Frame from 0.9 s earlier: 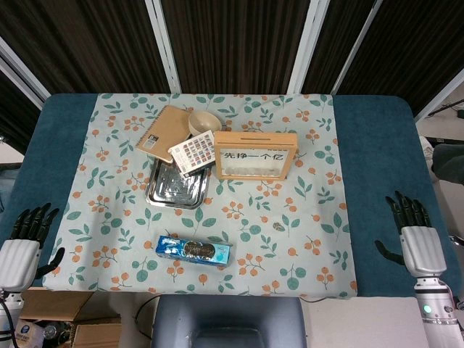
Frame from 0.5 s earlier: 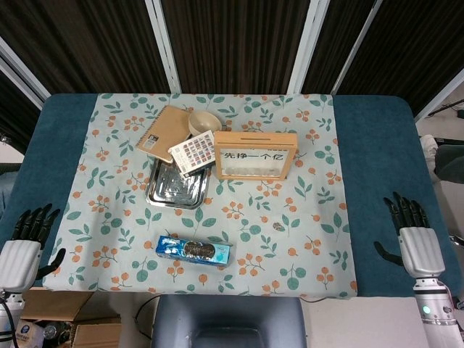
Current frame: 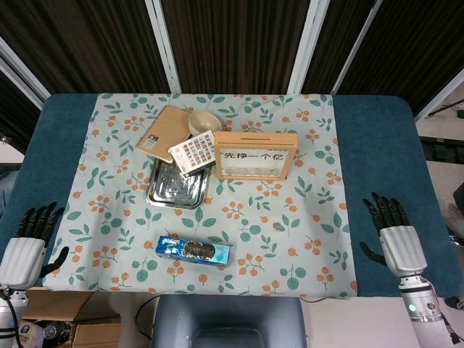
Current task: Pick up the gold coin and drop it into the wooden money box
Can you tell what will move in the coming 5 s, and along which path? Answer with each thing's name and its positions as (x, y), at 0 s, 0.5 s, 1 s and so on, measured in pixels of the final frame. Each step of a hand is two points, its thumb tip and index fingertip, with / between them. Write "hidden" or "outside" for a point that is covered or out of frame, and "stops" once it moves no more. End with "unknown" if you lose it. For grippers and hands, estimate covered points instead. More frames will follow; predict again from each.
right robot hand: (362, 243)/(365, 200) (312, 241)/(299, 202) (299, 239)/(287, 204) (289, 239)/(283, 217) (284, 238)/(279, 220) (283, 235)/(278, 222) (281, 233)/(277, 223) (279, 232)/(276, 225) stops

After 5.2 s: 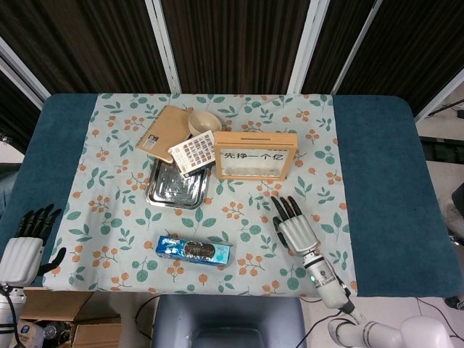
gold coin: (278, 228) (278, 229) (277, 228) (277, 226) (277, 223) (276, 204) (283, 151) hidden hidden hidden hidden
right robot hand: (278, 232)/(277, 228) (278, 233)/(276, 224) (276, 231)/(275, 223) (277, 227)/(277, 222) (277, 223)/(277, 219) (277, 205)/(277, 201) (282, 146)/(282, 141) (273, 120)/(274, 115) (257, 135)/(258, 130) (257, 137)/(258, 132) (258, 137)/(254, 113)

